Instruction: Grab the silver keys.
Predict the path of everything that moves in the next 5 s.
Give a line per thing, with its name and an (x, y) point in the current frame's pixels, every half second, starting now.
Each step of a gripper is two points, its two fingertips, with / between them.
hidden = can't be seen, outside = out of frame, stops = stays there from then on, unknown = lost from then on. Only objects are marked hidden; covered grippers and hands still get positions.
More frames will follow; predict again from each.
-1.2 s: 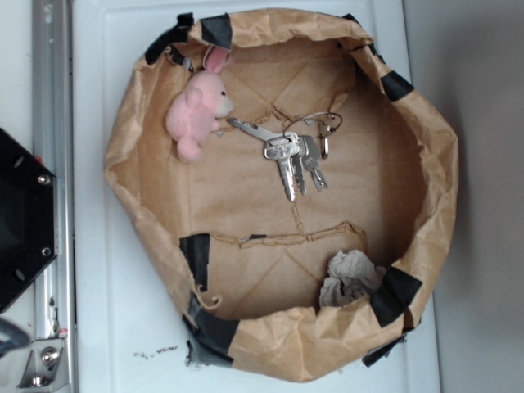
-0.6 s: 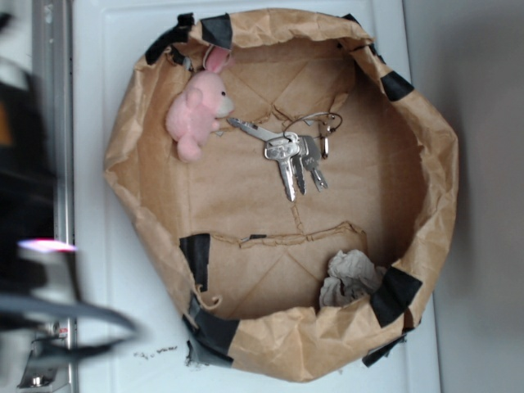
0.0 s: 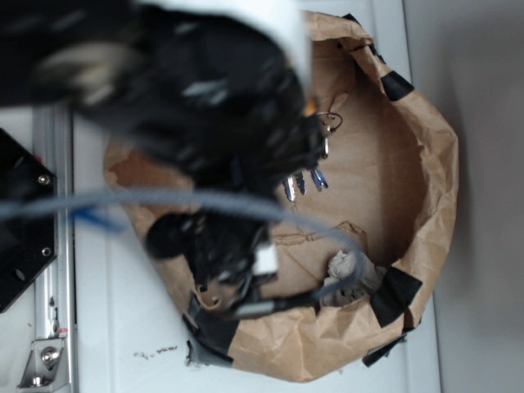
robot's right gripper: (243, 169)/(251, 274) (266, 139)/(279, 227) (259, 127)/(283, 203) (262, 113)/(290, 185) (269, 116)/(295, 187) (308, 136)/(330, 204) (307, 133)/(330, 199) (315, 148)/(327, 183) (311, 156)/(317, 174) (296, 155)/(303, 173) (217, 216)/(224, 239)

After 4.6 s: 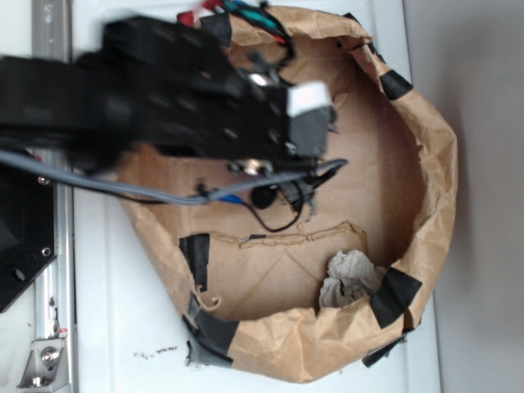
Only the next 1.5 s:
robot's right gripper: (281, 164)/(289, 183) (216, 226)/(222, 251) (330, 239)/(341, 262) (336, 251)/(345, 276)

